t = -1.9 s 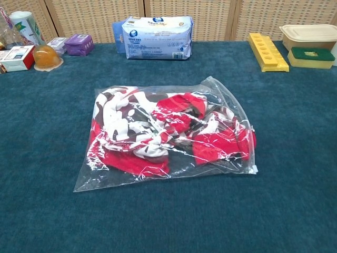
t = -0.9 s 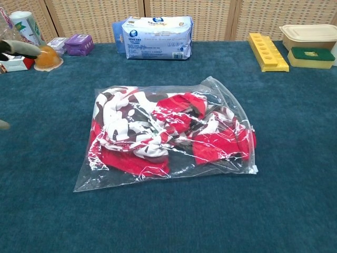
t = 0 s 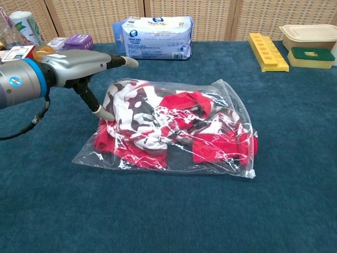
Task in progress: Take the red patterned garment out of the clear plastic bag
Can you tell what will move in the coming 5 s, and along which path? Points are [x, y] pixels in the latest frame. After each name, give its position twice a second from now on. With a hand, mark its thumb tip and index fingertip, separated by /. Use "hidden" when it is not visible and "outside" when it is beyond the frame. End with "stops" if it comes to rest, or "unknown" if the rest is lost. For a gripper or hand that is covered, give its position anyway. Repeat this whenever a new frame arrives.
clear plastic zip bag: [170, 129] [176, 120] [178, 119] [178, 119] [176, 121] [166, 122] [167, 100] [167, 59] [160, 49] [190, 62] [206, 69]
red patterned garment: [168, 125] [176, 116] [178, 115] [178, 115] [178, 117] [174, 120] [177, 99] [174, 56] [165, 45] [196, 56] [212, 62]
left robot hand: [113, 119]/[137, 65] [125, 78]/[148, 27] [131, 82]/[168, 32] [163, 114]/[208, 71] [193, 128]/[229, 93] [190, 128]/[216, 101] [198, 95]/[212, 70] [185, 39]/[191, 14] [171, 19]/[173, 0] [205, 35]/[209, 0] [223, 44]/[227, 4]

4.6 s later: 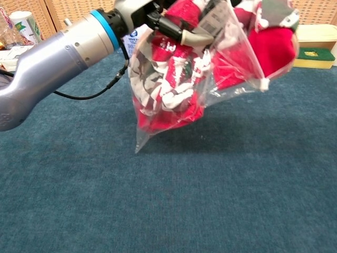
clear plastic zip bag: [196, 65] [208, 70] [213, 74] [216, 75] [219, 73] [222, 72] [220, 73] [209, 99] [215, 114] [223, 123] [225, 123]
red patterned garment: [203, 59] [214, 63] [220, 68] [222, 70] [223, 68] [225, 67] [222, 68] [213, 94] [219, 110] [227, 121] [228, 120]
left robot hand: [213, 39]/[217, 0] [226, 46]/[230, 5] [231, 50]/[235, 8] [233, 54]/[237, 12] [236, 50]/[238, 10] [239, 48]/[240, 8] [238, 49]/[240, 9] [219, 78]/[229, 41] [170, 90]/[184, 61] [129, 98]/[144, 77] [147, 105]/[157, 89]
right robot hand: outside [326, 50]/[336, 0] [309, 54]/[321, 2] [300, 41]/[313, 0] [298, 39]/[309, 9] [295, 36]/[304, 18] [291, 32]/[302, 24] [296, 48]/[307, 36] [308, 66]/[318, 53] [318, 79]/[328, 66] [321, 80]/[330, 67]

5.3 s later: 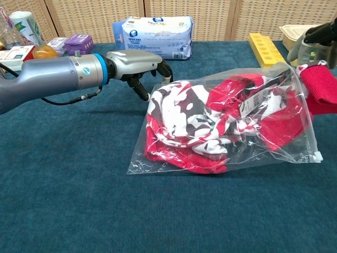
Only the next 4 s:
clear plastic zip bag: [227, 122] [229, 121] [190, 103] [87, 99] [84, 121] [61, 126] [24, 140] [13, 148] [3, 163]
red patterned garment: [231, 120] [232, 119] [219, 95] [266, 89] [266, 110] [263, 111] stops
left robot hand: [160, 105]/[165, 93] [161, 103]/[164, 95] [111, 76]/[107, 75] [11, 55]/[6, 54] [8, 83]/[28, 50] outside outside outside outside
right robot hand: [322, 80]/[332, 68] [324, 79]/[333, 67] [334, 57]/[336, 45] outside outside outside outside outside outside

